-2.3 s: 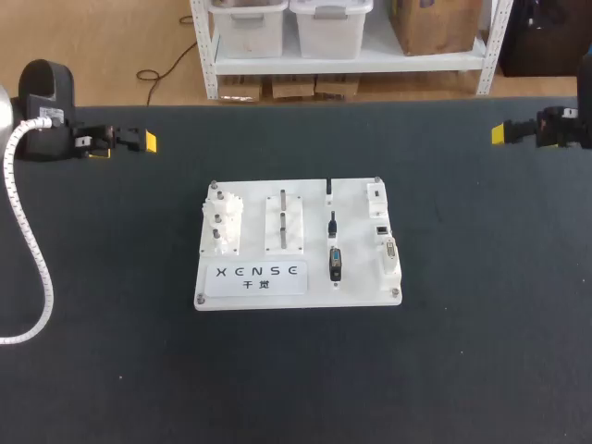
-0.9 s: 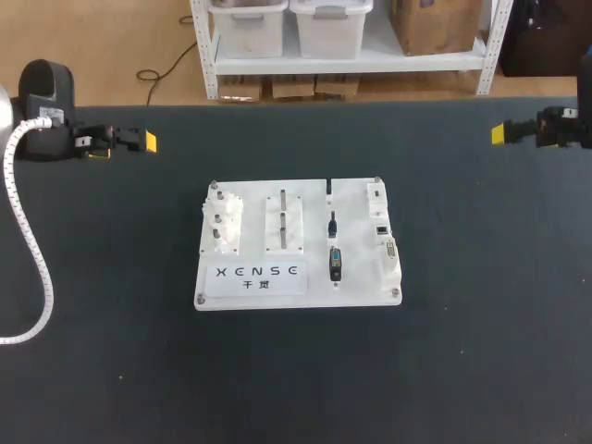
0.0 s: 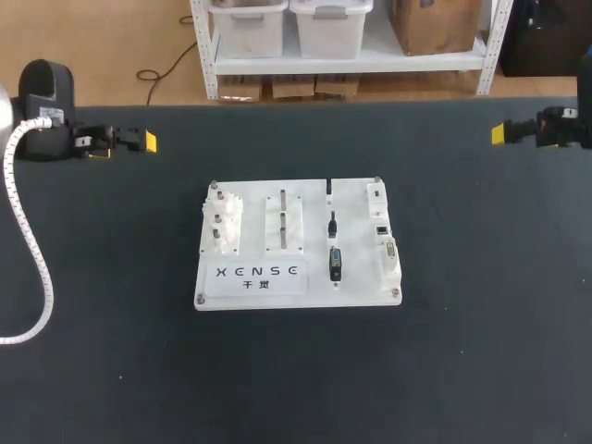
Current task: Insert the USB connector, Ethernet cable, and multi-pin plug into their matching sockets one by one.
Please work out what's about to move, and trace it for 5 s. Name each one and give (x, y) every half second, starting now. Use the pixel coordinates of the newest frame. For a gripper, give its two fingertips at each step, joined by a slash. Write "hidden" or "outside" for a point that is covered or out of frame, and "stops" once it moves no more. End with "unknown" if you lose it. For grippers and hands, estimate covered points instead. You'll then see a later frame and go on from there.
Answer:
robot's right gripper: (496, 138)/(538, 141) (439, 148)/(483, 143) (354, 180)/(406, 172) (331, 177)/(388, 172) (323, 173)/(380, 164) (323, 177)/(379, 173) (313, 174)/(366, 171) (309, 174)/(361, 173) (312, 179)/(364, 178) (313, 182)/(365, 181) (317, 185)/(369, 186)

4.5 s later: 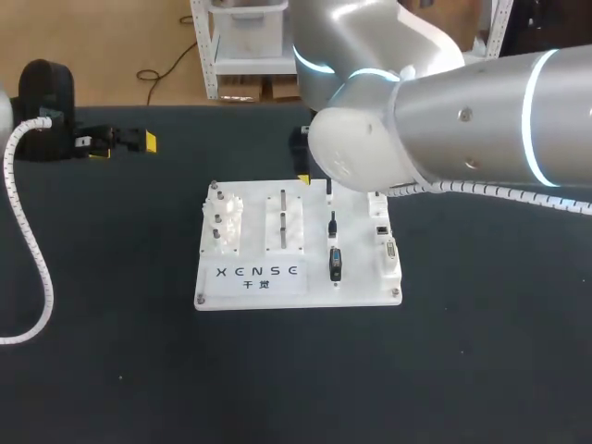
small black USB connector: (328, 187) (328, 187) (328, 187) (328, 187) (328, 187) (342, 180) (358, 171) (379, 177) (378, 184) stops
robot's right gripper: (313, 182)/(365, 181) (317, 185)/(369, 186) (319, 185)/(356, 185) (327, 187)/(344, 187) (326, 186)/(337, 186) (327, 179)/(332, 179) (351, 166)/(356, 167) (379, 174)/(383, 174) (379, 182)/(384, 182) stops

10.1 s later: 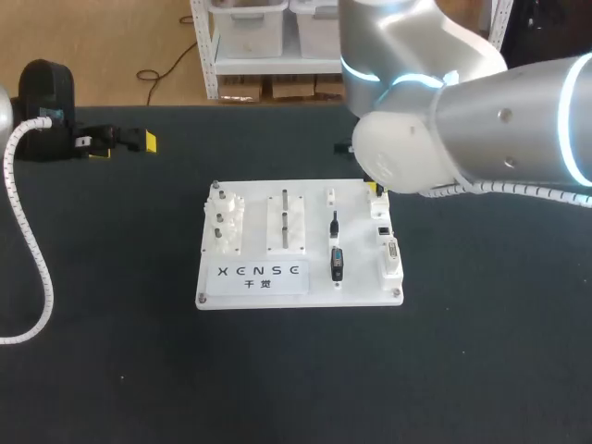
black Ethernet plug: (334, 225) (332, 225) (332, 225) (332, 225) (332, 225) (332, 225) (332, 225) (332, 225) (333, 225) (337, 218) (359, 210)
robot's right gripper: (380, 190)/(385, 190) (368, 172)/(399, 177) (332, 193)/(388, 201) (324, 219)/(380, 219) (326, 227)/(370, 225) (331, 230)/(356, 229) (326, 229)/(351, 229) (328, 225)/(349, 225) (333, 227)/(341, 227) (334, 223)/(342, 222) (354, 206)/(363, 206)

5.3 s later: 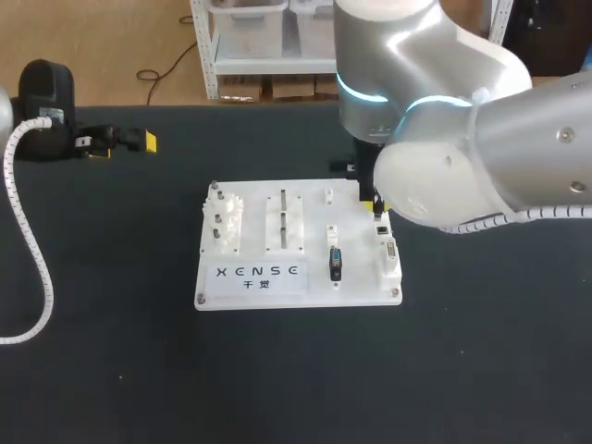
black Ethernet plug: (378, 207) (381, 212) (382, 216) (383, 217) (384, 218) (383, 217) (382, 217) (383, 219) (384, 222) (384, 223) hidden
robot's right gripper: (375, 207)/(384, 207) (379, 212)/(387, 212) (381, 216)/(389, 216) (382, 217)/(390, 216) (383, 219)/(391, 219) (381, 217)/(390, 217) (379, 216)/(387, 216) (380, 219)/(389, 219) (383, 223)/(391, 223) (382, 225)/(391, 225) (361, 203)/(401, 203)

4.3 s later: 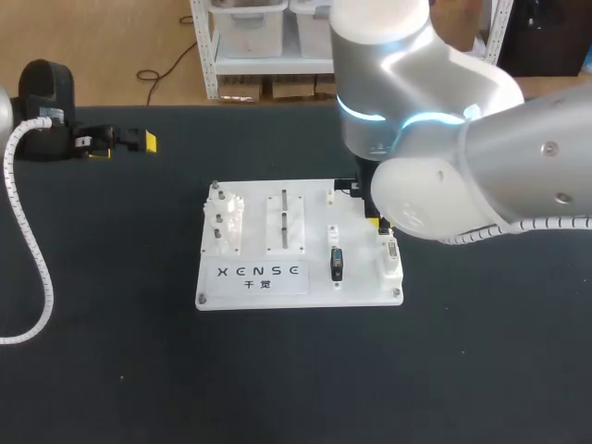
black multi-pin plug: (337, 264) (336, 264) (335, 264) (335, 264) (335, 264) (335, 264) (335, 264) (335, 263) (336, 261) (350, 242) (371, 226)
robot's right gripper: (383, 225)/(391, 225) (375, 217)/(399, 217) (338, 200)/(396, 203) (317, 253)/(378, 250) (311, 267)/(366, 264) (320, 258)/(359, 255) (327, 261)/(353, 258) (333, 263)/(346, 262) (331, 259)/(342, 258) (342, 242)/(352, 241) (372, 219)/(383, 219)

